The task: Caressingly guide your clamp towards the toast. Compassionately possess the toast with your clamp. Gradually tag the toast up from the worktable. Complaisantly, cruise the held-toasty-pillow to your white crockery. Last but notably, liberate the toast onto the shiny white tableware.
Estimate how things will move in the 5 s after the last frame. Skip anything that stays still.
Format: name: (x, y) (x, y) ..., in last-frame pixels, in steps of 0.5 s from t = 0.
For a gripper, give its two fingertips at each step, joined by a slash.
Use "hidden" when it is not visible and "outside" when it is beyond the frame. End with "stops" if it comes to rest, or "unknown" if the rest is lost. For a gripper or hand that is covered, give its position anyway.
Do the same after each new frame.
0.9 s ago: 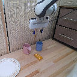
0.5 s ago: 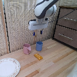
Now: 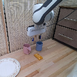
golden toy bread: (38, 57) (38, 57) (38, 57) (38, 57) (38, 57) (38, 56) (38, 48) (36, 41) (27, 40) (17, 47) (10, 56)
gripper: (40, 38)/(34, 40) (40, 44)/(34, 46) (41, 50)/(35, 52) (43, 55)/(37, 57) (44, 57)/(39, 59) (43, 57)/(39, 59) (43, 48)/(39, 49) (40, 41)/(35, 42) (32, 41)/(27, 42) (21, 47)/(16, 49) (13, 58)/(6, 60)

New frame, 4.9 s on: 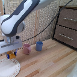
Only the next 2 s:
golden toy bread: (11, 54) (8, 61) (8, 65) (7, 67) (7, 67)
gripper: (14, 56)/(8, 58) (10, 64)/(3, 67) (10, 68)/(3, 71) (9, 70)/(3, 73) (11, 63)/(2, 67)

